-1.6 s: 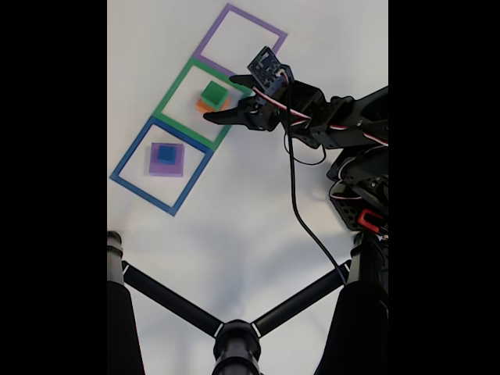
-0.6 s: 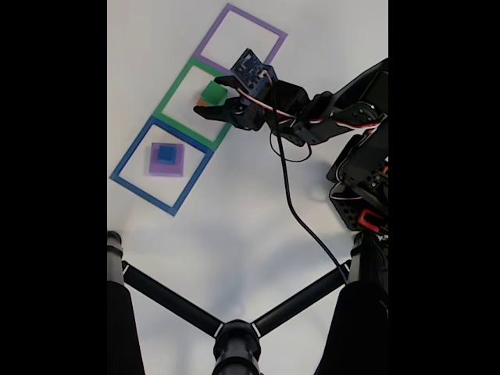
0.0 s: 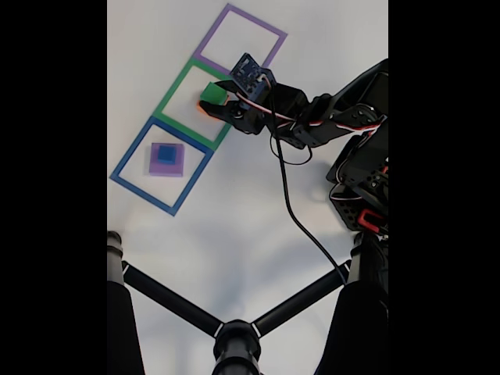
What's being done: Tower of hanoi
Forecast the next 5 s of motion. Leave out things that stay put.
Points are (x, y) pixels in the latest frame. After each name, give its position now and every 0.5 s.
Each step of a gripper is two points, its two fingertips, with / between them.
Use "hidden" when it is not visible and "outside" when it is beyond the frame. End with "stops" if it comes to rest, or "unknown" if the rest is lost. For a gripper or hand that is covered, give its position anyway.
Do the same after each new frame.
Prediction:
green cube: (213, 95) (234, 77) (255, 59) (276, 41) (252, 32) (245, 33) (245, 39) (245, 44) stops
black robot gripper: (200, 102)/(214, 83) (221, 83)/(236, 64) (242, 64)/(257, 46) (263, 45)/(279, 27) (239, 36)/(258, 20) (231, 38)/(251, 24) (228, 44)/(251, 29) (225, 52)/(251, 35) (220, 45)/(248, 26) (243, 45)/(266, 12) (230, 94)/(245, 55)

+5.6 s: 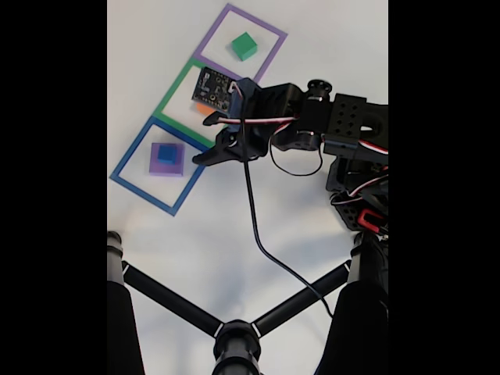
small blue cube: (166, 154) (166, 154) (166, 154) (166, 154) (166, 154) (166, 147) (181, 105) (247, 52) (249, 38) (252, 25) (249, 30)
black robot gripper: (193, 159)/(203, 123) (180, 167)/(189, 130) (166, 174)/(174, 137) (158, 180)/(165, 143) (159, 165)/(163, 145) (158, 156)/(163, 137) (174, 115)/(182, 95) (239, 61)/(252, 42) (240, 46)/(255, 30) (241, 31)/(259, 17) (236, 38)/(256, 23)

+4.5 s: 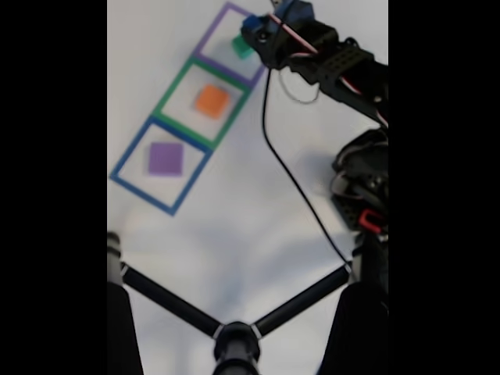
small blue cube: (252, 25) (249, 30) (247, 36) (245, 40) hidden (245, 40) stops
black robot gripper: (241, 31)/(259, 17) (236, 38)/(256, 23) (230, 46)/(253, 29) (224, 47)/(249, 29) (231, 25)/(258, 9) (250, 43)/(275, 12) (237, 97)/(261, 50) (212, 118)/(238, 80) (203, 125)/(230, 80) (199, 127)/(225, 84) (197, 125)/(221, 87)

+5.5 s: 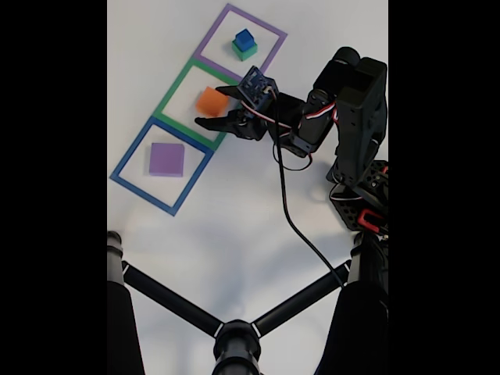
orange block: (212, 103) (211, 102) (203, 94) (203, 94) (211, 113) (198, 134) (178, 148) (167, 154) stops
black robot gripper: (195, 120)/(216, 89) (196, 113)/(214, 87) (190, 104)/(207, 79) (191, 106)/(208, 75) (200, 128)/(215, 91) (187, 148)/(198, 114) (167, 163)/(176, 131) (157, 168)/(165, 136) (155, 170)/(162, 139) (168, 151)/(176, 120) (190, 119)/(200, 88)

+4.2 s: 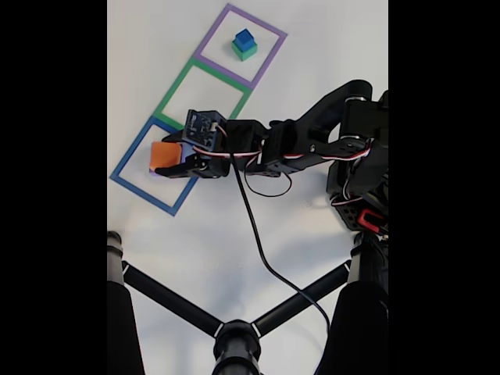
black robot gripper: (155, 170)/(162, 140) (177, 139)/(185, 108) (198, 107)/(209, 75) (220, 75)/(233, 43) (243, 52)/(263, 21) (258, 36)/(285, 7) (242, 46)/(274, 23) (233, 49)/(266, 28) (228, 48)/(261, 28) (224, 49)/(255, 30) (227, 49)/(251, 33)

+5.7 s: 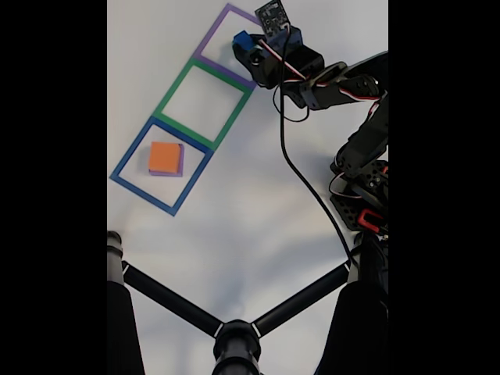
small blue cube: (243, 41) (237, 46) (259, 60) (243, 79) (226, 94) (205, 89) (209, 97) (212, 102) stops
black robot gripper: (233, 45)/(249, 34) (228, 52)/(246, 37) (249, 73)/(267, 49) (234, 90)/(250, 68) (218, 103)/(232, 83) (198, 96)/(210, 80) (202, 104)/(213, 88) (203, 109)/(216, 91) (227, 81)/(244, 59) (251, 54)/(271, 26) (270, 31)/(293, 0)

